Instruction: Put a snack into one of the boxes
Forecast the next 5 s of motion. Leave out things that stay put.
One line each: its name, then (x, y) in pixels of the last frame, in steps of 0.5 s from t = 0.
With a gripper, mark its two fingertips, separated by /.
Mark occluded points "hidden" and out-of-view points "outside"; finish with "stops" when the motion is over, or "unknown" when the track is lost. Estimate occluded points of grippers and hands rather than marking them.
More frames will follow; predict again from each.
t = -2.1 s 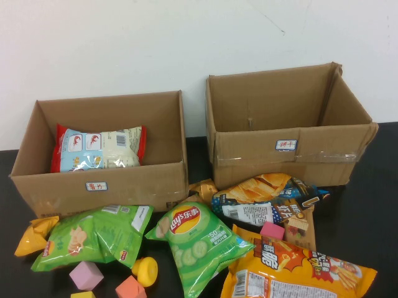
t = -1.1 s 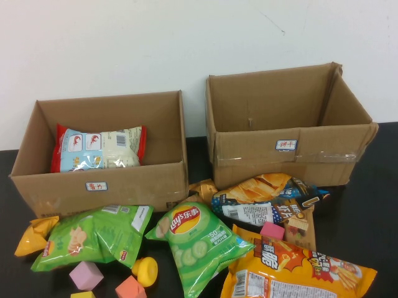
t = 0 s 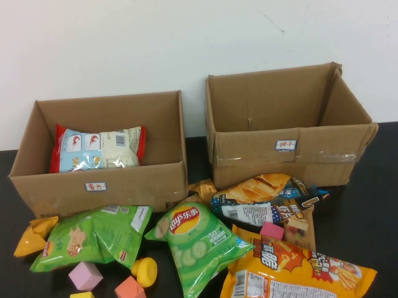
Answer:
light green chip bag: (93, 237) (93, 237) (93, 237) (93, 237) (93, 237) (96, 237) (104, 237) (116, 235) (134, 229) (149, 190) (145, 110)
green Lay's cucumber chip bag: (198, 242) (198, 242) (198, 242) (198, 242) (198, 242) (198, 242) (199, 242) (204, 242) (217, 244) (229, 246) (225, 246)
large orange snack bag: (294, 275) (294, 275) (294, 275) (294, 275) (294, 275) (294, 275) (294, 275) (294, 275) (305, 279) (321, 284) (321, 284)
dark blue shrimp chip bag: (266, 199) (266, 199) (266, 199) (266, 199) (266, 199) (266, 199) (266, 199) (267, 199) (274, 198) (283, 196) (283, 196)
light pink cube: (86, 276) (86, 276) (86, 276) (86, 276) (86, 276) (88, 276) (90, 278) (93, 279) stops
dark pink cube: (272, 232) (272, 232) (272, 232) (272, 232) (272, 232) (272, 232) (272, 232) (273, 232) (277, 232) (282, 232) (281, 232)
tan wafer packet: (300, 231) (300, 231) (300, 231) (300, 231) (300, 231) (300, 231) (300, 231) (300, 231) (303, 231) (308, 232) (308, 232)
robot's left gripper: outside outside outside (18, 237)/(18, 237) (22, 236)/(50, 221) (36, 235)/(65, 221) (45, 243)/(73, 229) (69, 227)/(86, 216) (99, 219)/(99, 219) (120, 187)/(120, 186) (104, 113)/(104, 112)

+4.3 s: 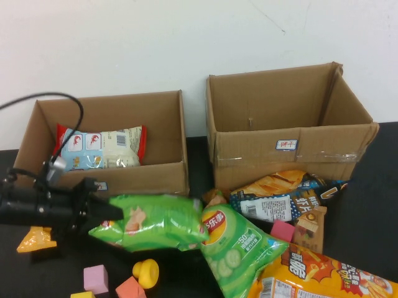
light green chip bag: (151, 222) (147, 142) (130, 108) (93, 142) (80, 155) (81, 155) stops
robot's left gripper: (116, 205)/(116, 204) (114, 164)/(114, 164) (67, 55)/(67, 55) (42, 84)/(71, 76) outside (1, 195)/(4, 195) (5, 232)/(46, 220) (14, 214)/(50, 206) (28, 212)/(49, 206) (14, 182)/(34, 177) outside/(19, 204)

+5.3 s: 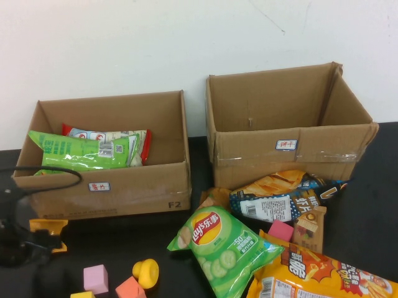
small yellow snack packet: (48, 237) (49, 237) (49, 237) (80, 216) (157, 165) (233, 115) (268, 108) (275, 130) (276, 134) stops
light pink cube: (96, 279) (96, 279) (96, 279) (97, 279) (101, 277) (105, 275) stops
robot's left gripper: (15, 238)/(43, 231) (27, 222)/(63, 216) (27, 230)/(62, 224) (52, 242)/(69, 239) (124, 179)/(141, 178) (244, 29)/(262, 30) (255, 51)/(270, 55) outside outside outside outside

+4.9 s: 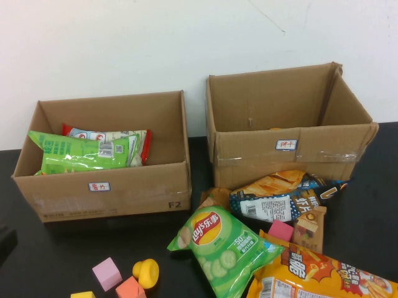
green Lay's cucumber chip bag: (224, 246) (224, 246) (224, 246) (224, 246) (224, 246) (209, 225) (194, 204) (165, 152) (135, 98) (143, 121) (145, 126)
robot's right gripper: outside outside (376, 244)/(381, 238) (289, 225)/(302, 211) (230, 229)/(240, 214) (229, 250)/(234, 242) (212, 221)/(212, 220) (170, 44)/(170, 43) (151, 111)/(162, 96) (205, 8)/(207, 6) (371, 74)/(371, 74)

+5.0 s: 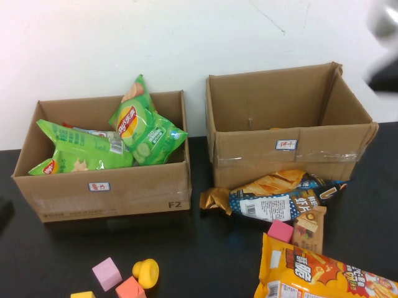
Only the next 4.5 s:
robot's left gripper: outside (23, 236)/(23, 236) (24, 237)/(24, 237) outside outside outside stops
robot's right gripper: (371, 74)/(371, 74) outside outside outside outside outside outside outside outside outside

